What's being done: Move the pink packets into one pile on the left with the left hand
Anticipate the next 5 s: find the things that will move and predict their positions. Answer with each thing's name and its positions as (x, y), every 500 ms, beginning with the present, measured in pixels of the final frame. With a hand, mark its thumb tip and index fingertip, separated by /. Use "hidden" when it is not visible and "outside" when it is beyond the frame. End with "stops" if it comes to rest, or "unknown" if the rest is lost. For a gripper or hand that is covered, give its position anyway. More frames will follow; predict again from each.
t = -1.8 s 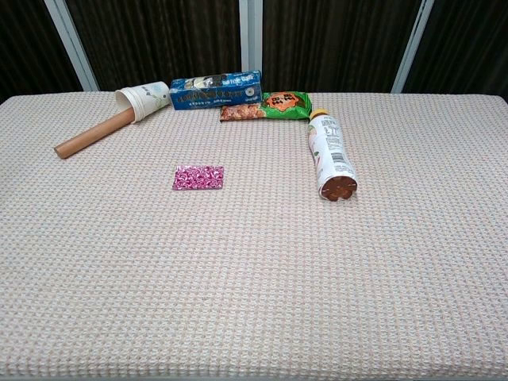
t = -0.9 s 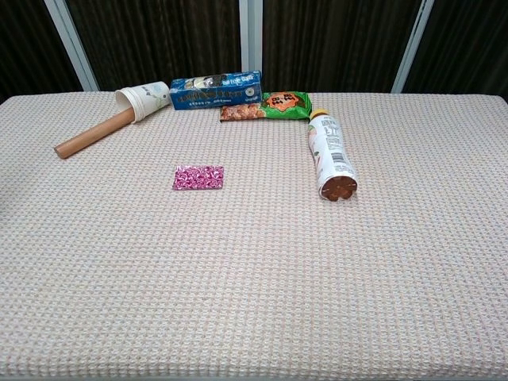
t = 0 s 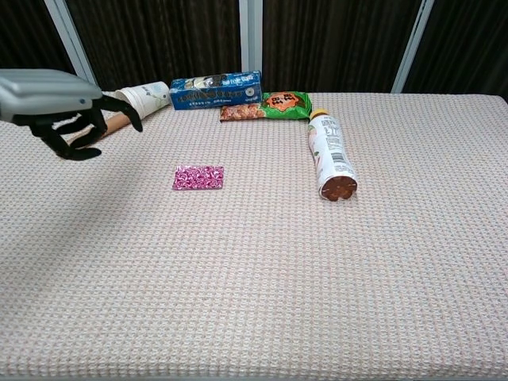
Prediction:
pink patterned packet: (198, 178) (198, 178) (198, 178) (198, 183) (199, 201) (199, 211) stops
pink patterned packet: (198, 178) (198, 178) (198, 178) (198, 180) (198, 185) (198, 187) (198, 187) (176, 187) (146, 189) (141, 189) (141, 189)
left robot hand: (100, 152)/(141, 130) (144, 166)/(178, 151) (166, 175)/(197, 164) (167, 185)/(198, 176) (165, 204)/(199, 195) (169, 195)/(204, 185) (178, 195)/(210, 185) (158, 197)/(190, 186) (127, 196)/(160, 185) (141, 188)/(171, 171) (167, 182)/(193, 157)

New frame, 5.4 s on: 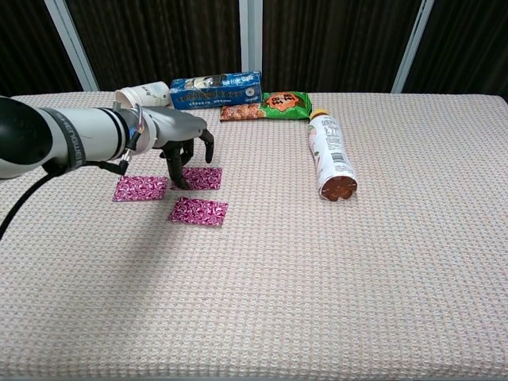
pink patterned packet: (197, 179) (197, 179) (196, 179) (195, 176) (177, 164) (145, 169) (133, 181) (137, 185) stops
left robot hand: (187, 188)/(208, 162) (189, 193)/(208, 167) (189, 196)/(206, 168) (189, 189)/(204, 165) (169, 176)/(184, 153) (137, 182)/(151, 158) (126, 194)/(140, 169) (130, 199)/(144, 172) (132, 201)/(146, 174) (131, 201)/(147, 172) (148, 202)/(169, 170)

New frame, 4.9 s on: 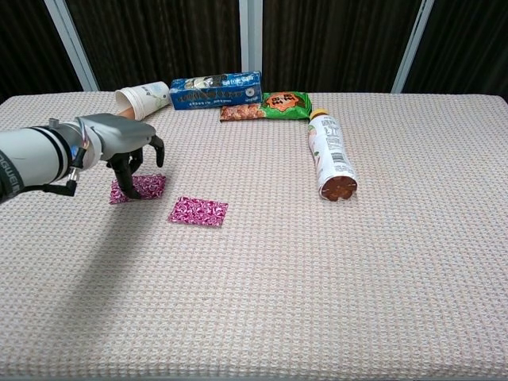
pink patterned packet: (198, 212) (198, 212) (198, 212) (198, 212) (189, 201) (164, 183) (134, 182) (138, 186) stops
left robot hand: (140, 198)/(160, 166) (178, 219)/(202, 186) (184, 226)/(203, 197) (187, 228)/(204, 200) (178, 217)/(195, 188) (153, 198)/(169, 170) (124, 195)/(137, 169) (128, 199)/(136, 173) (129, 201)/(141, 173) (106, 156)/(119, 120) outside

